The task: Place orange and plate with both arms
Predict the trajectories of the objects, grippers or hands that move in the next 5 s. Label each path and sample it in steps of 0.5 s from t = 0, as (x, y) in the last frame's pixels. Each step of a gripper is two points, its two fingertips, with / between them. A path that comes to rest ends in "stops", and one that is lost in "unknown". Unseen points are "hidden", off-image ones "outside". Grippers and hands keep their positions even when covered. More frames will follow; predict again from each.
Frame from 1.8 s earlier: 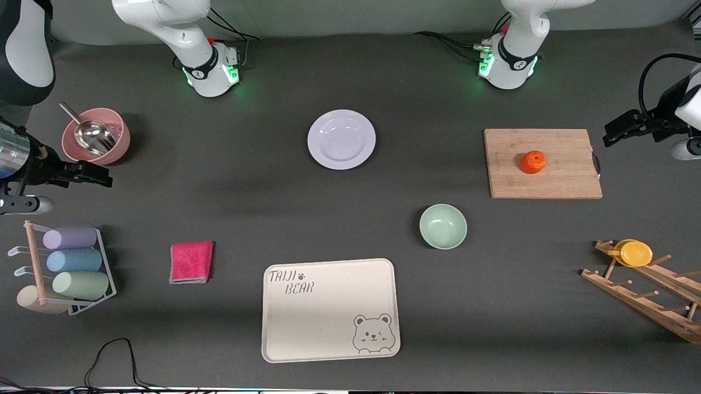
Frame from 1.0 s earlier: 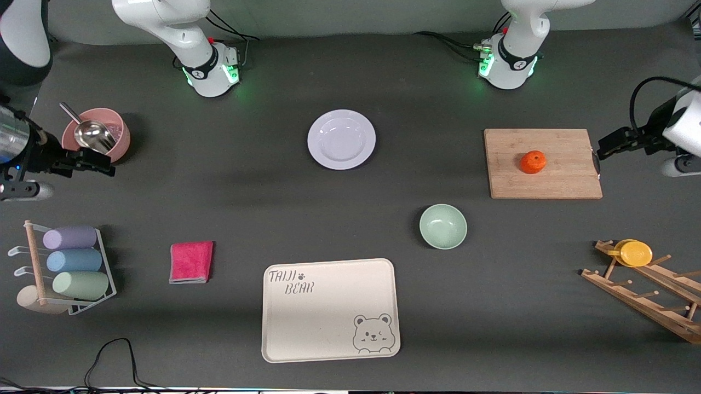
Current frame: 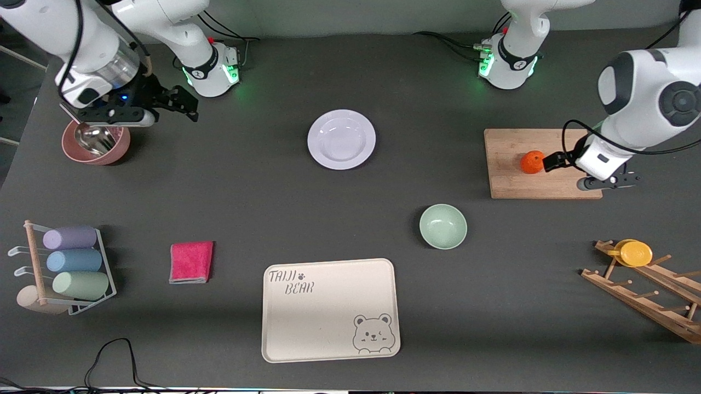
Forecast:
orange: (532, 162) (532, 162) (532, 162) (532, 162) (533, 163) (542, 163) (537, 149) (496, 124) (471, 108) hidden hidden
robot's left gripper: (547, 168)/(580, 164) (533, 163)/(562, 159) (525, 160)/(553, 156) (520, 163)/(547, 160) (523, 164)/(543, 162) (529, 166)/(549, 164) (552, 151)/(576, 147) (511, 125)/(538, 118) (423, 96)/(448, 89) (362, 89)/(385, 82) (344, 107)/(364, 101)
robot's right gripper: (160, 119)/(196, 119) (176, 103)/(211, 100) (192, 105)/(224, 100) (224, 127)/(246, 117) (255, 141)/(267, 127) (268, 147)/(274, 134) (273, 145)/(277, 134) (273, 144)/(277, 134) stops

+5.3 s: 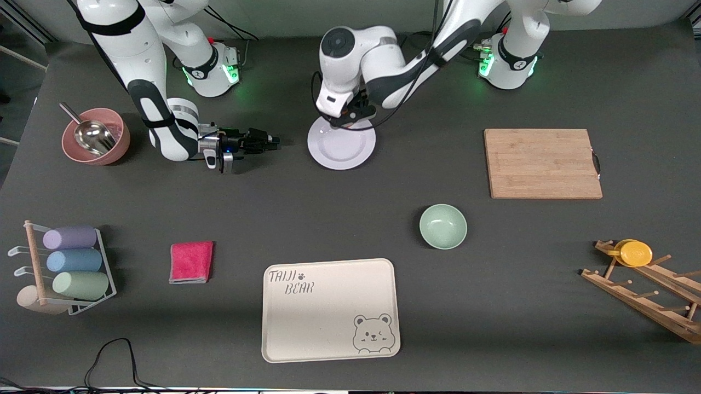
orange: hidden hidden hidden hidden (342, 137) (342, 137) (342, 137) (345, 140) (347, 148) (340, 153) (342, 203)
pale lavender plate: (342, 139) (342, 139) (342, 139) (342, 139) (342, 139) (342, 139) (342, 139) (343, 141) (341, 147) (332, 153) (335, 202)
robot's left gripper: (336, 118)/(355, 112) (329, 131)/(348, 125) (330, 136)/(349, 130) (328, 143)/(354, 134) (356, 149)/(387, 138) (430, 169)/(466, 153) (533, 182)/(573, 167) (604, 175)/(647, 165) (634, 152)/(680, 144) (614, 148)/(658, 142) (594, 152)/(636, 148)
robot's right gripper: (277, 146)/(279, 140) (277, 146)/(279, 140) (277, 146)/(279, 140) (277, 146)/(279, 140) (285, 148)/(288, 143) (303, 150)/(306, 144) (311, 150)/(314, 144) (317, 148)/(318, 146) (313, 155)/(313, 154) (300, 160)/(300, 159) (300, 207)/(300, 207)

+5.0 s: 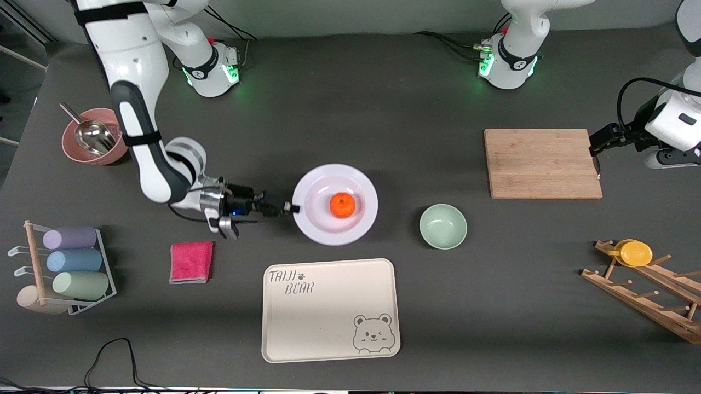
orange: (342, 205) (342, 245) (343, 285) stops
pale lavender plate: (335, 204) (336, 243) (336, 283) stops
robot's right gripper: (300, 210)/(300, 210) (296, 277)/(296, 277) (301, 297)/(301, 297) (303, 295)/(303, 295) (303, 294)/(303, 294) (303, 294)/(303, 294) (301, 295)/(303, 293) (297, 293)/(300, 291) (269, 292)/(278, 287) (216, 286)/(238, 278) (128, 245)/(161, 238)

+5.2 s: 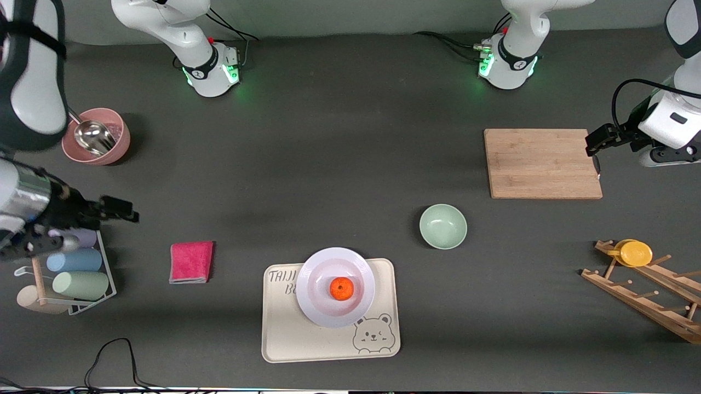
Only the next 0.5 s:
robot's right gripper: (101, 226)/(136, 218) (68, 189)/(109, 182)

